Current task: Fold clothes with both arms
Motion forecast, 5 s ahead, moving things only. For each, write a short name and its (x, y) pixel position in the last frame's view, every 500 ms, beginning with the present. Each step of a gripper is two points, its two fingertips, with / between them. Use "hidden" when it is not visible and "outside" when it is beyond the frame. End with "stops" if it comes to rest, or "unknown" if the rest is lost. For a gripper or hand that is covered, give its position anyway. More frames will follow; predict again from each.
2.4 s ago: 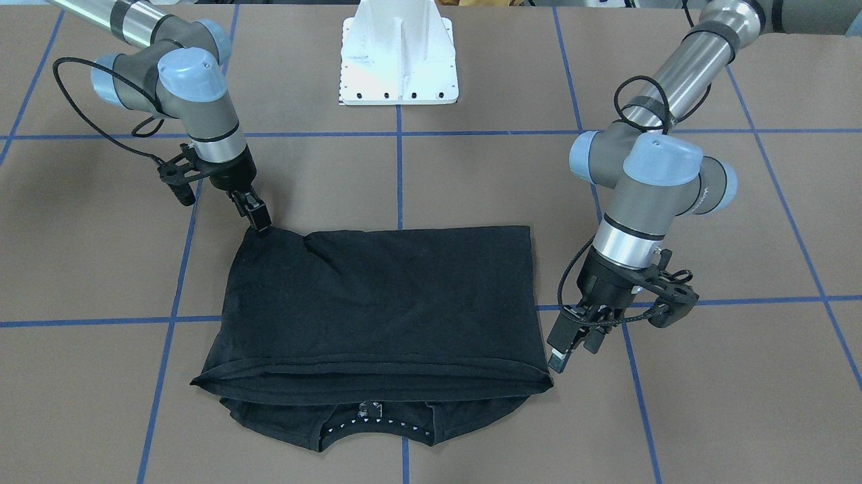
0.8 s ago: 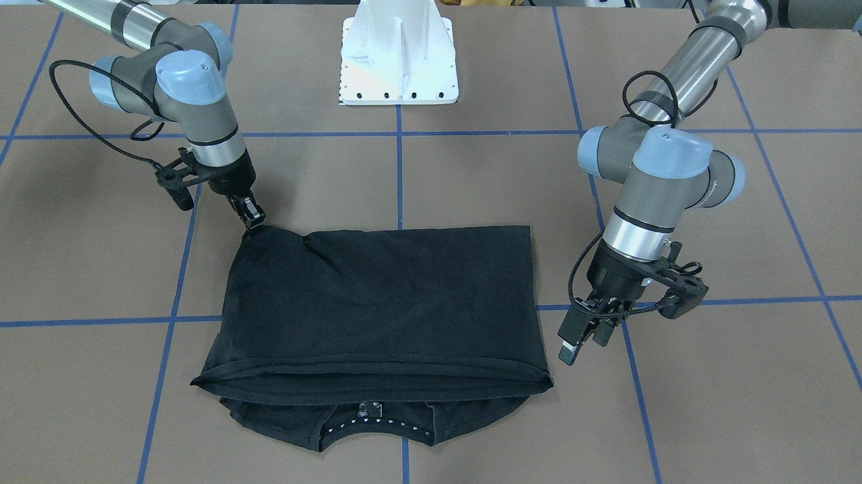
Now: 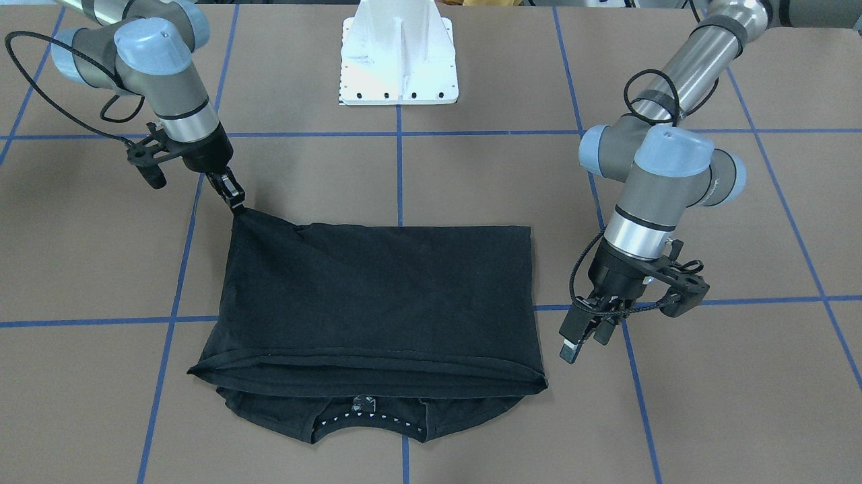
black T-shirt: (377, 323) (353, 280) (341, 230) (338, 218) (338, 218) (338, 218) (338, 218) (338, 218) (338, 218) (348, 224) (376, 258)
robot's left gripper: (598, 344)/(567, 360) (595, 324)/(563, 339) (575, 283)/(541, 294) (515, 217)/(480, 226) (513, 199)/(478, 211) (516, 209)/(485, 221) (510, 213)/(484, 223) (507, 217)/(483, 225) (501, 222)/(489, 226) (502, 230)/(501, 230) (531, 291)/(530, 291)
robot's right gripper: (240, 213)/(240, 213) (248, 149)/(248, 149) (280, 76)/(279, 75) (292, 81)/(270, 68) (300, 108)/(269, 88) (307, 124)/(278, 103) (305, 127)/(276, 106) stops

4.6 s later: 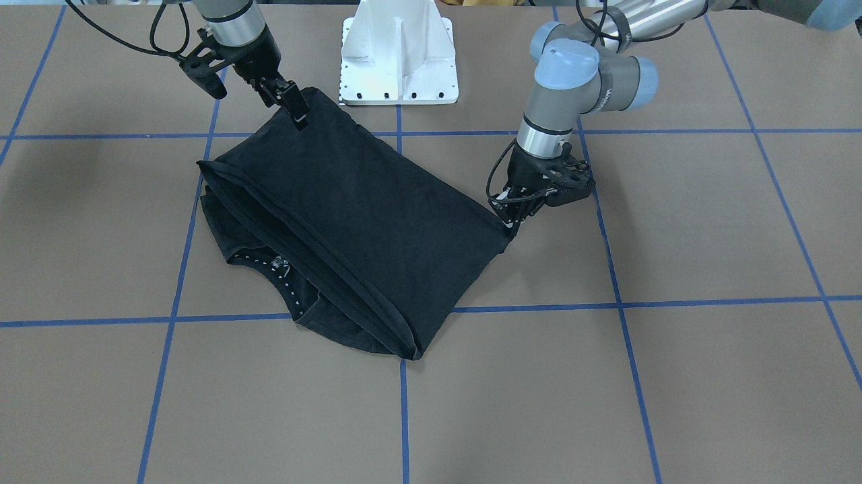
black T-shirt: (350, 226) (383, 266) (396, 303) (402, 323) stops
robot's left gripper: (509, 236)/(508, 236) (530, 319)/(529, 319) (516, 437)/(515, 438) (516, 461)/(502, 464) (545, 406)/(497, 410) (593, 324)/(552, 322) (615, 293)/(578, 292) stops
robot's right gripper: (303, 128)/(274, 107) (298, 130)/(269, 109) (289, 139)/(262, 117) (289, 150)/(262, 127) (330, 149)/(296, 137) (345, 149)/(317, 152) (364, 173)/(335, 182) (375, 187)/(351, 194) (374, 186)/(352, 193) (367, 184)/(346, 191) (358, 186)/(352, 188)

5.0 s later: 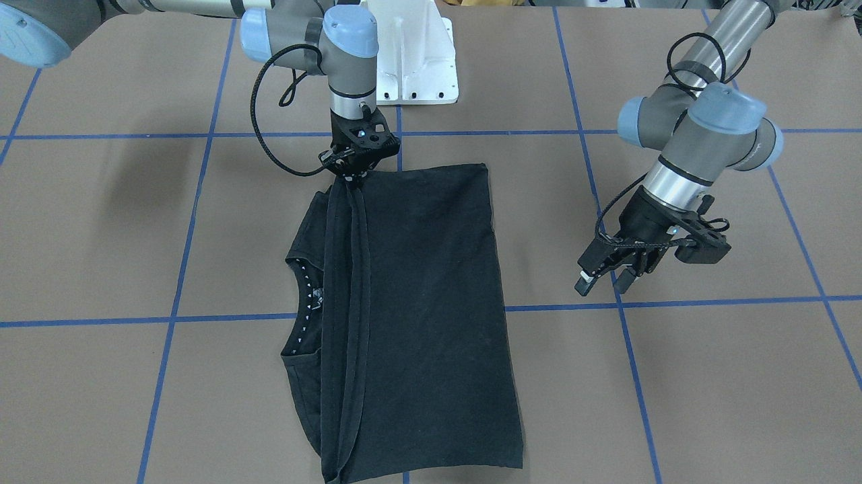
black T-shirt: (404, 324) (402, 319) (391, 296) stops
robot's left gripper: (616, 292)/(580, 294) (616, 292)/(580, 294) (610, 290)/(576, 292) (609, 290)/(575, 292) (609, 289)/(574, 292) (605, 288)/(571, 290) (600, 287)/(566, 289) stops
robot's right gripper: (358, 186)/(353, 188) (350, 179)/(350, 179) (323, 157)/(323, 157) (321, 163)/(311, 163) (329, 159)/(286, 154) (339, 190)/(309, 173) (329, 198)/(303, 179) (323, 198)/(297, 180) (323, 196)/(298, 177) (324, 194)/(301, 176) (319, 189)/(309, 181)

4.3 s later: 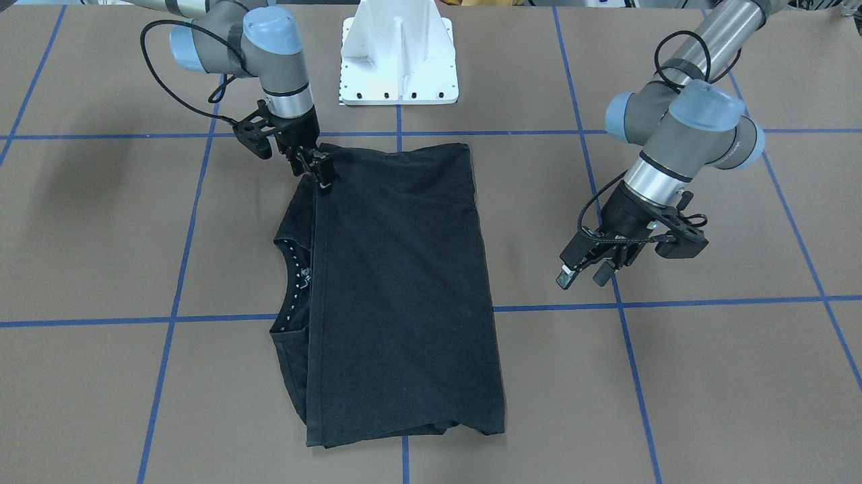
black T-shirt: (391, 296) (391, 295) (391, 295) (390, 294) (389, 292) (387, 291) (386, 290) (386, 290) (385, 289) (384, 284) (382, 277)
robot's left gripper: (595, 285)/(561, 287) (595, 284)/(561, 287) (595, 284)/(561, 286) (571, 266)/(542, 270) (500, 193)/(476, 197) (486, 160)/(463, 166) (478, 153)/(457, 158) (470, 146)/(452, 150) (467, 144)/(452, 148) (462, 146)/(456, 148) (457, 141)/(456, 141)
robot's right gripper: (324, 194)/(300, 176) (322, 192)/(306, 180) (315, 183)/(315, 182) (314, 175)/(314, 175) (312, 172)/(311, 172) stops

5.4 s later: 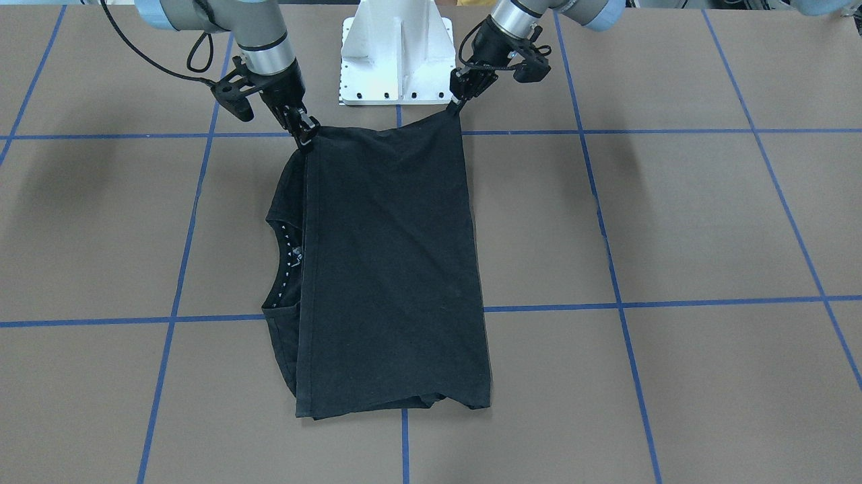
black T-shirt: (380, 270) (379, 261) (376, 285) (373, 313) (372, 331) stops
robot's left gripper: (450, 115)/(449, 115) (450, 111)/(449, 111) (465, 214)/(464, 214) (505, 356)/(496, 362) (551, 394)/(520, 414) (560, 368)/(525, 382) (654, 307)/(604, 298) (794, 252)/(732, 232) outside/(837, 197) outside/(849, 189) outside/(852, 179)
robot's right gripper: (307, 153)/(307, 152) (292, 155)/(291, 154) (283, 224)/(282, 223) (292, 341)/(291, 340) (291, 409)/(265, 389) (270, 425)/(226, 392) (106, 387)/(51, 375) outside outside outside outside

